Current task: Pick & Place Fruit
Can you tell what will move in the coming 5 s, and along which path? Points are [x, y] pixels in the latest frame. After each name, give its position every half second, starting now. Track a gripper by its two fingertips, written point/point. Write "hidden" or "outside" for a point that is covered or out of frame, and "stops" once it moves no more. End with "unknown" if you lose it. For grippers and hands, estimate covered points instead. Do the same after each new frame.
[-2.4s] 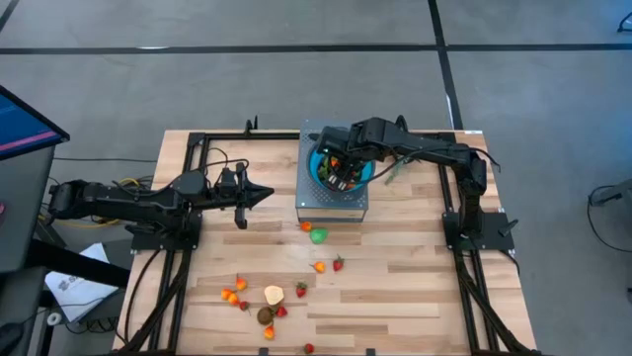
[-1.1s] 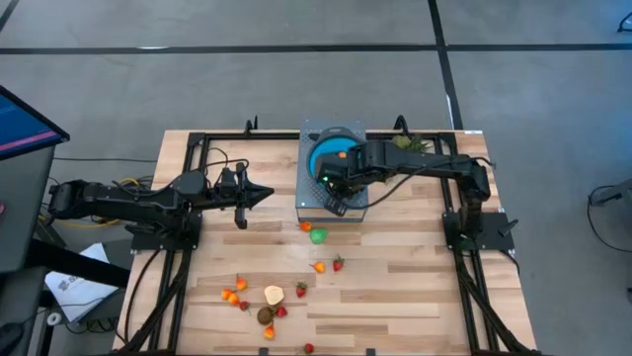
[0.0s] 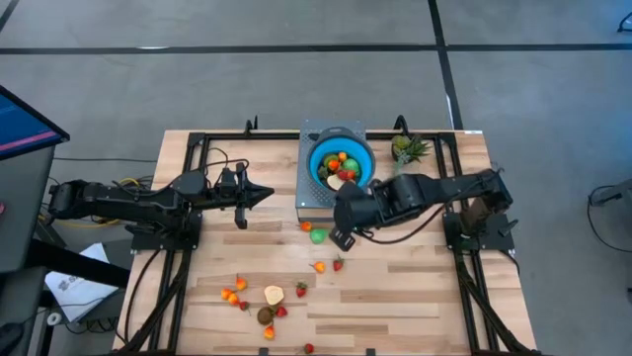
robot's right gripper: [344, 215]/[344, 215] [347, 229]/[347, 229] [350, 234]/[350, 234] [350, 246]/[350, 246] [338, 260]/[338, 259] [339, 261]/[350, 258] [336, 263]/[353, 261] [331, 261]/[348, 256] [319, 266]/[333, 257] [316, 258]/[331, 254] [322, 252]/[339, 251]

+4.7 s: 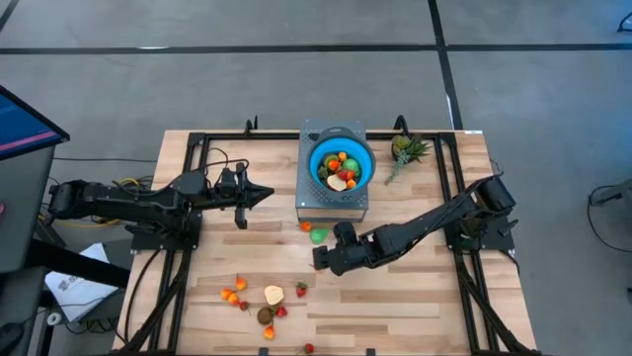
robot's right gripper: [316, 257]/[331, 255] [324, 249]/[341, 249] [334, 257]/[351, 260] [335, 261]/[353, 263] [325, 266]/[342, 265] [305, 262]/[321, 258] [301, 247]/[317, 245] [298, 249]/[313, 244] [304, 260]/[317, 250] [315, 266]/[325, 252] [321, 273]/[329, 257]

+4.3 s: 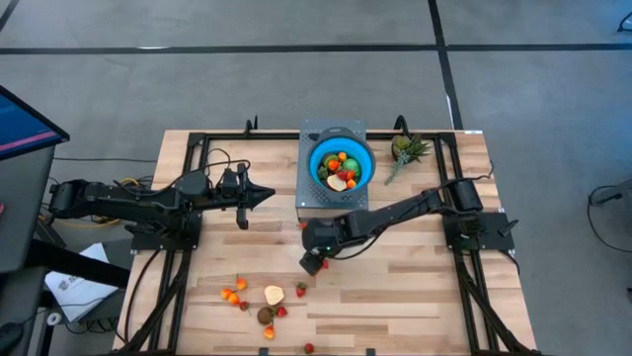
orange-red cherry: hidden hidden hidden [312, 270] [312, 270] [312, 270] [310, 269] [300, 262] [287, 253] stops
robot's right gripper: [307, 262]/[319, 250] [321, 273]/[329, 257] [319, 271]/[327, 255] [320, 271]/[327, 255] [319, 271]/[327, 254] [318, 271]/[325, 254] [318, 270]/[325, 253] [318, 274]/[324, 257] stops

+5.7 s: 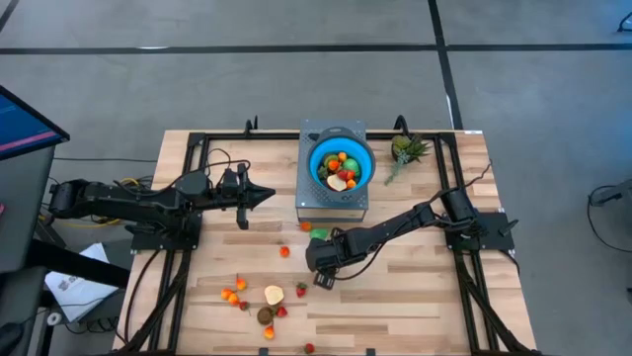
robot's right gripper: [322, 270]/[325, 261] [313, 266]/[316, 258] [309, 221]/[312, 213] [330, 163]/[334, 156] [340, 154]/[344, 145] [342, 156]/[343, 152] [325, 185]/[325, 185] [322, 201]/[322, 201] [300, 215]/[300, 215] [299, 225]/[299, 225] [342, 212]/[342, 212]

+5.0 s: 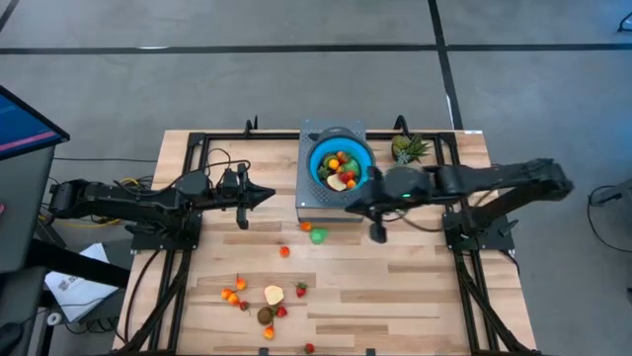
robot's right gripper: [345, 211]/[345, 211] [371, 216]/[371, 216] [362, 232]/[362, 232] [334, 258]/[334, 258] [315, 238]/[315, 238] [312, 235]/[312, 235] [319, 238]/[319, 238] [316, 245]/[316, 245] [310, 239]/[310, 239] [320, 252]/[320, 252] [314, 229]/[314, 229]

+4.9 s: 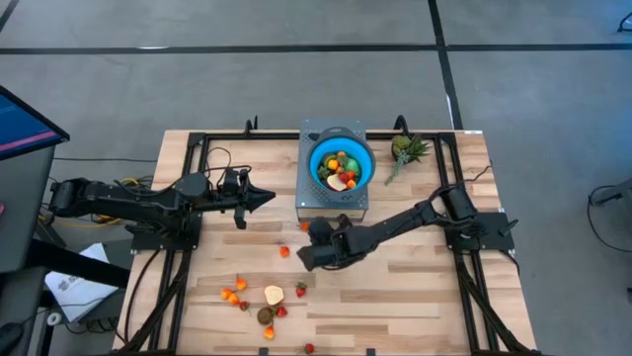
robot's left gripper: [276, 195]/[276, 195] [276, 195]/[276, 195] [276, 195]/[276, 195] [283, 222]/[283, 222] [290, 228]/[290, 228] [309, 225]/[309, 225] [320, 231]/[320, 231] [324, 235]/[324, 235] [323, 241]/[323, 241] [336, 254]/[336, 254] [354, 279]/[354, 279]
robot's right gripper: [314, 232]/[314, 232] [316, 226]/[316, 226] [323, 239]/[323, 239] [330, 264]/[330, 264] [349, 244]/[349, 244] [373, 236]/[373, 236] [395, 219]/[395, 219] [401, 217]/[401, 217] [402, 220]/[402, 220] [404, 219]/[404, 219] [414, 216]/[414, 216]

